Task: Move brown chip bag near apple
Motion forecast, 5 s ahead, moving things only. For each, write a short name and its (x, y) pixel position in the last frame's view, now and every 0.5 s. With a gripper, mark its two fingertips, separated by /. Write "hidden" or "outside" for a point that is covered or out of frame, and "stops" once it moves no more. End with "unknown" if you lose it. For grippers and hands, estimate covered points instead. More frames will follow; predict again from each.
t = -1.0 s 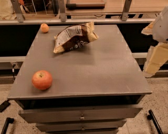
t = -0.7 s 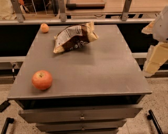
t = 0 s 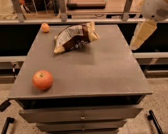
brown chip bag: (75, 38) (75, 38) (75, 38) (75, 38) (75, 38) (75, 38) (75, 38) (74, 37) (74, 37) (75, 33) (76, 32)
robot gripper: (132, 48)/(136, 7) (114, 35)/(120, 2) (97, 31)/(104, 3) (88, 36)/(94, 10) (84, 37)/(90, 15) (83, 37)/(88, 18) (82, 36)/(86, 22) (81, 36)/(85, 25) (81, 35)/(84, 28) (82, 30)/(84, 24) (84, 27)/(85, 22)

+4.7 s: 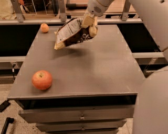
brown chip bag: (76, 32) (77, 32) (77, 33) (78, 34) (79, 39) (80, 44) (80, 47) (79, 51) (75, 57) (73, 61) (74, 61)
robot gripper: (82, 28)/(84, 23) (84, 27)/(85, 21) (86, 26)/(86, 20) (87, 27)/(87, 21) (88, 30)/(87, 24) (90, 34)/(89, 27) (91, 37)/(90, 29) (90, 40)/(89, 32) (87, 45)/(86, 37) (85, 48)/(83, 41) (83, 48)/(82, 39)

